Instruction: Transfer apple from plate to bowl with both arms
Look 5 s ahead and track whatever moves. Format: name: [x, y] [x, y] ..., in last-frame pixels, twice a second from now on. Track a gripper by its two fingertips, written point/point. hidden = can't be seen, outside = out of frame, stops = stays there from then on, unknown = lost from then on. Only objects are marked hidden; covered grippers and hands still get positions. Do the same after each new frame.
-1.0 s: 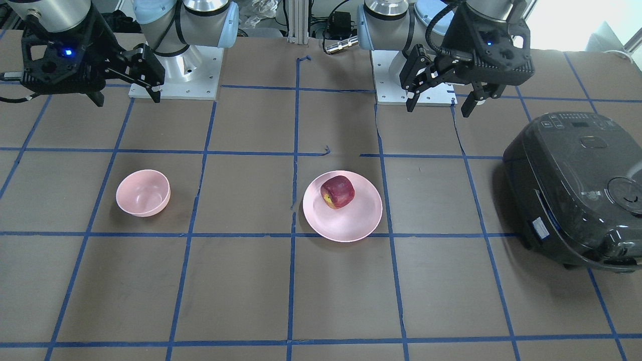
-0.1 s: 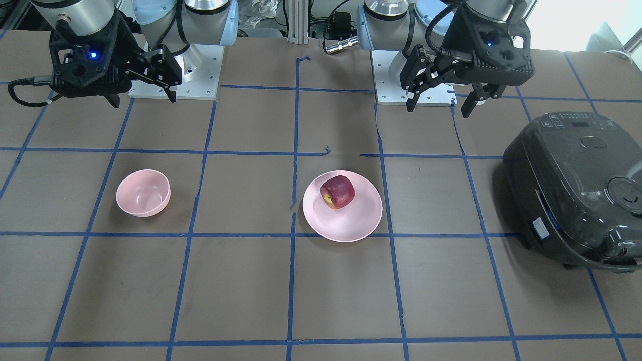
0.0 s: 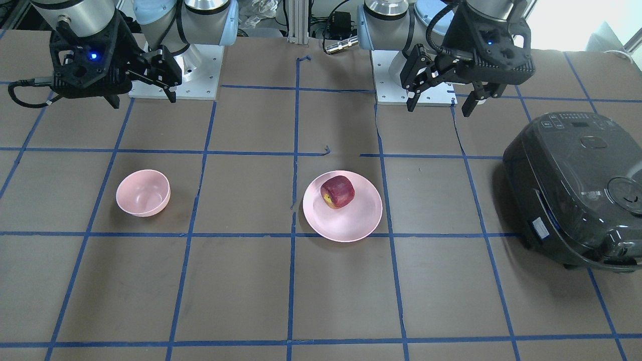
small pink bowl: [142, 193] [142, 193] [142, 193] [142, 193] [142, 193] [142, 193] [142, 193] [142, 193] [142, 193] [142, 193] [155, 191]
robot's left gripper: [462, 114]/[411, 109] [462, 113]/[412, 108] [463, 113]/[412, 109] [464, 111]/[413, 107] [464, 111]/[414, 107] [464, 112]/[415, 109] [454, 130]/[407, 131] [392, 153]/[355, 168] [357, 171]/[328, 189] [352, 181]/[324, 198] [348, 186]/[328, 198]
robot's right gripper: [172, 99]/[120, 104] [168, 101]/[117, 106] [163, 108]/[110, 113] [162, 109]/[109, 114] [161, 110]/[108, 114] [159, 111]/[106, 116] [123, 142]/[72, 144] [112, 180]/[69, 183] [134, 186]/[97, 191] [138, 191]/[110, 193] [128, 192]/[126, 192]

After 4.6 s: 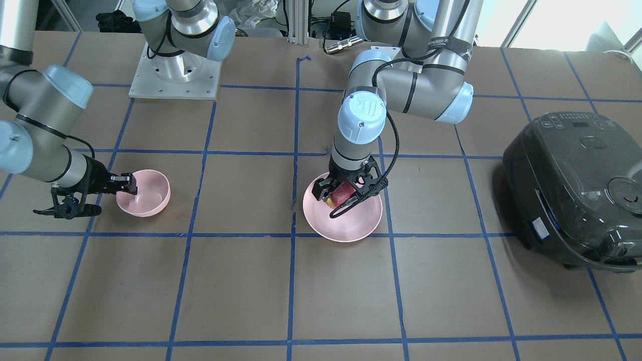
red apple: [339, 193] [339, 194] [333, 194] [309, 191] [284, 188] [260, 187] [239, 189] [238, 194] stops
small pink bowl: [142, 193] [160, 191] [180, 190] [204, 191] [228, 191] [237, 192] stops
robot's left gripper: [352, 182]/[324, 198] [348, 187]/[328, 199] [348, 197]/[324, 206] [338, 202]/[313, 210] [300, 186]/[278, 199] [263, 171]/[242, 185] [247, 178]/[227, 193] [251, 179]/[222, 197] [278, 184]/[238, 191] [357, 145]/[308, 140] [418, 116]/[366, 108]
robot's right gripper: [138, 190]/[118, 192] [126, 193]/[125, 193] [175, 188]/[173, 188] [214, 187]/[212, 187] [229, 192]/[210, 190] [190, 198]/[151, 196] [134, 180]/[88, 177] [128, 162]/[79, 159] [125, 144]/[72, 141] [150, 127]/[95, 126] [150, 123]/[94, 122]

